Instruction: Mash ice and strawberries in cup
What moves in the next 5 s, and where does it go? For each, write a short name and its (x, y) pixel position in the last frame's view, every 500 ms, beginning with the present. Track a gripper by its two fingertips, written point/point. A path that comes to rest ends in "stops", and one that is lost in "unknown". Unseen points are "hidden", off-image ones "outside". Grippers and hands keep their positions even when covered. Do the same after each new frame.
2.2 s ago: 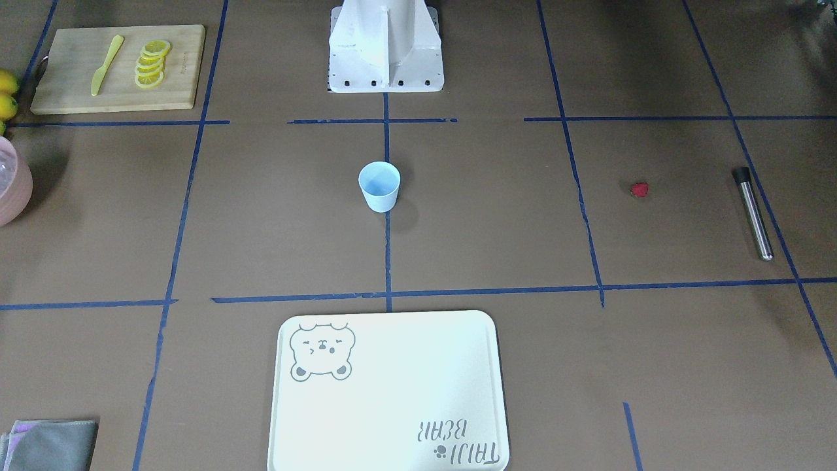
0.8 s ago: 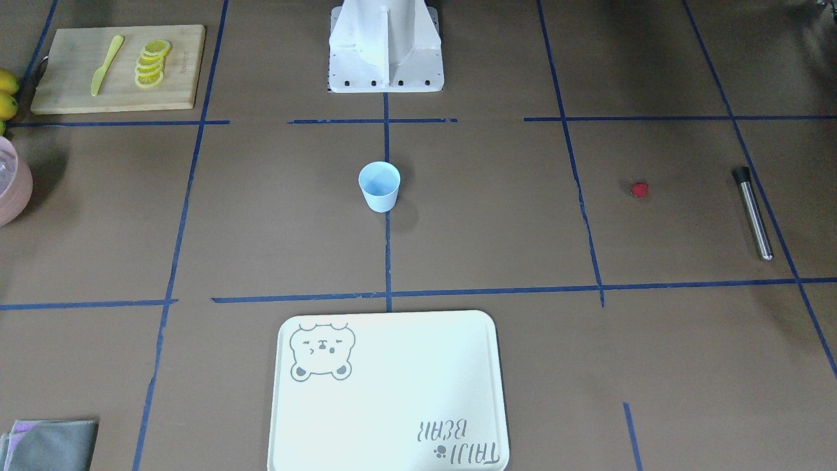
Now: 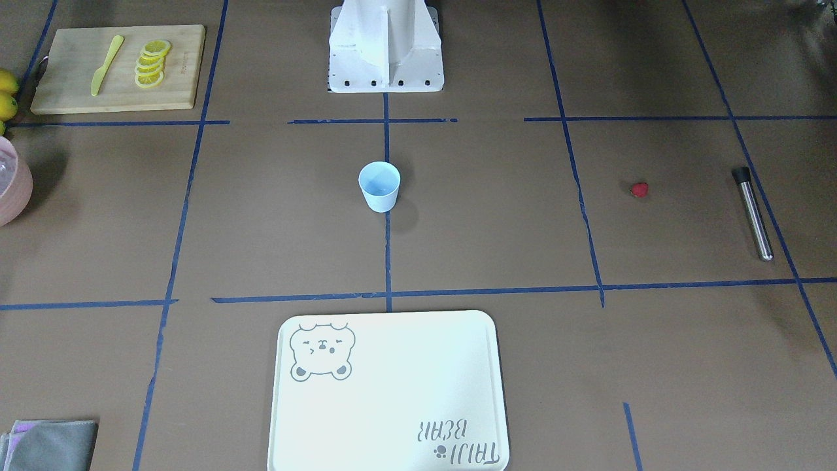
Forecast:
clear ice cube: hidden hidden hidden hidden (105, 213) (219, 195) (339, 175) (354, 174) (368, 173) (381, 171) hidden
robot's right gripper: outside outside outside outside (82, 208)/(67, 213) (248, 196)/(233, 199) (351, 175)/(338, 176) (387, 173)/(374, 174) (391, 176)/(378, 176) (387, 175)/(373, 175) (392, 173)/(368, 174)

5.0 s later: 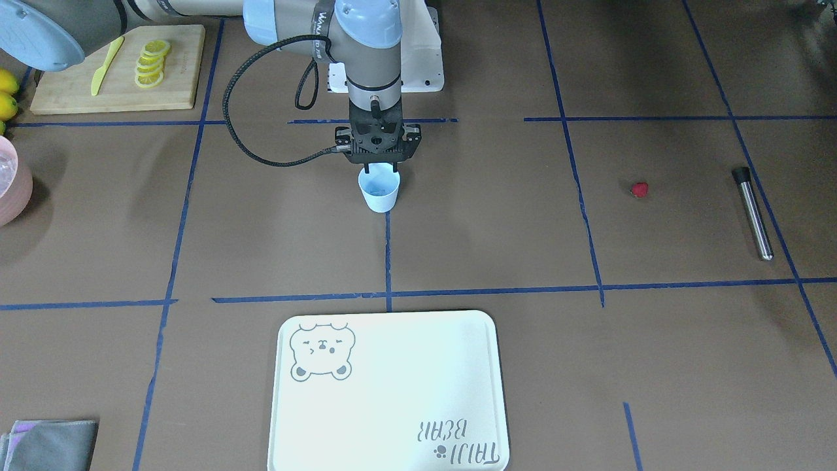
robot's right gripper: (392, 173)/(368, 174) (396, 174)/(355, 175) (314, 185)/(257, 186) (146, 179)/(86, 178) (23, 165)/outside outside outside outside outside outside outside

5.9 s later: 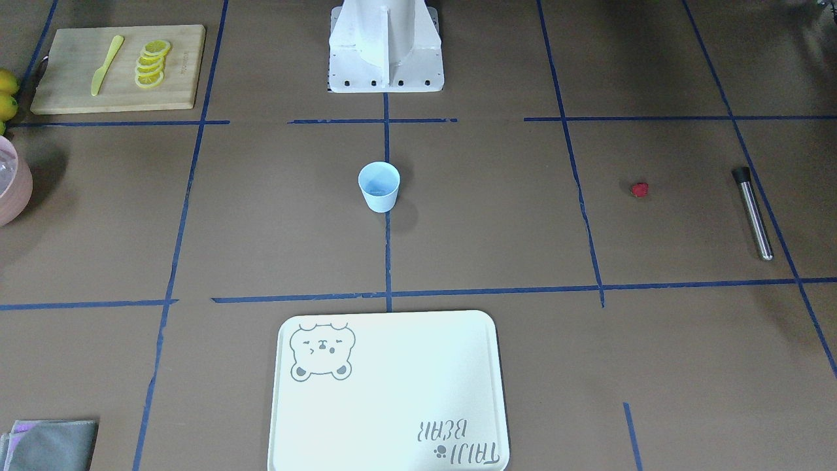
clear ice cube: hidden hidden hidden hidden hidden hidden (203, 184) (284, 177) (366, 171) (376, 173) (380, 177)
robot's right gripper: outside outside outside outside outside (70, 193)/(54, 197) (247, 181)/(233, 184) (344, 170)/(330, 171) (382, 174)/(369, 175) stops

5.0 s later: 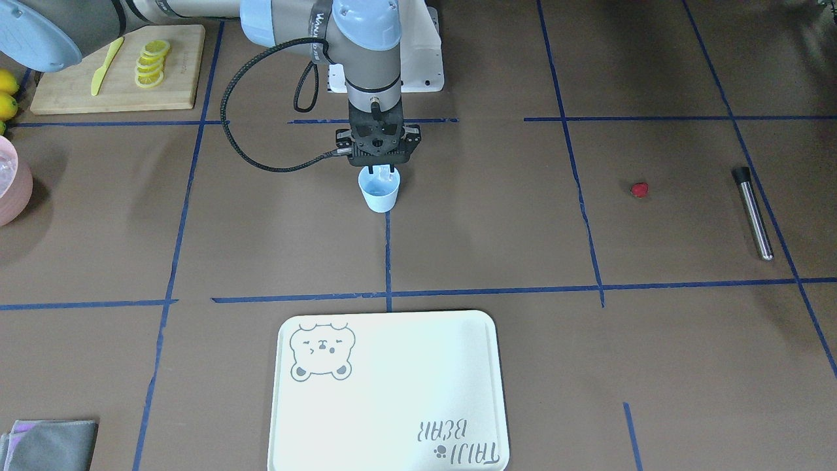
robot's right gripper: (388, 174)/(373, 174) (401, 169)/(359, 172) (354, 164)/(302, 167) (249, 158)/(192, 160) (144, 152)/(85, 156) (37, 152)/outside outside outside outside outside outside

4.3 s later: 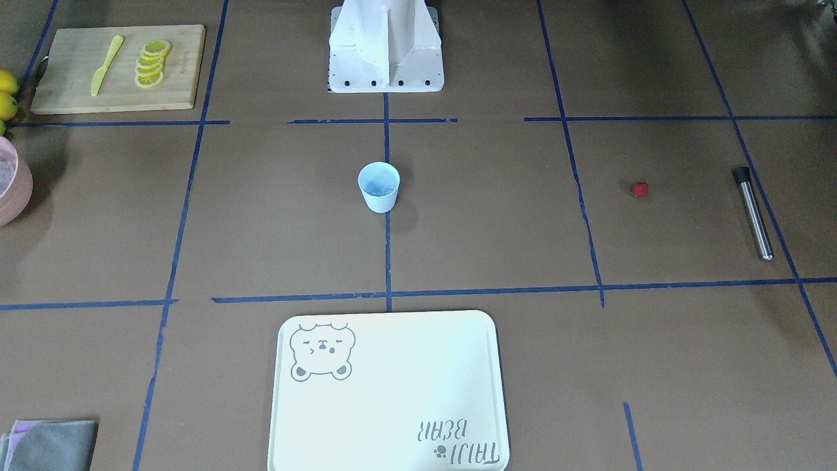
robot's right gripper: outside outside outside outside outside outside outside (4, 173)/outside (158, 165)/(144, 168) (328, 167)/(315, 167) (385, 181)/(373, 181)

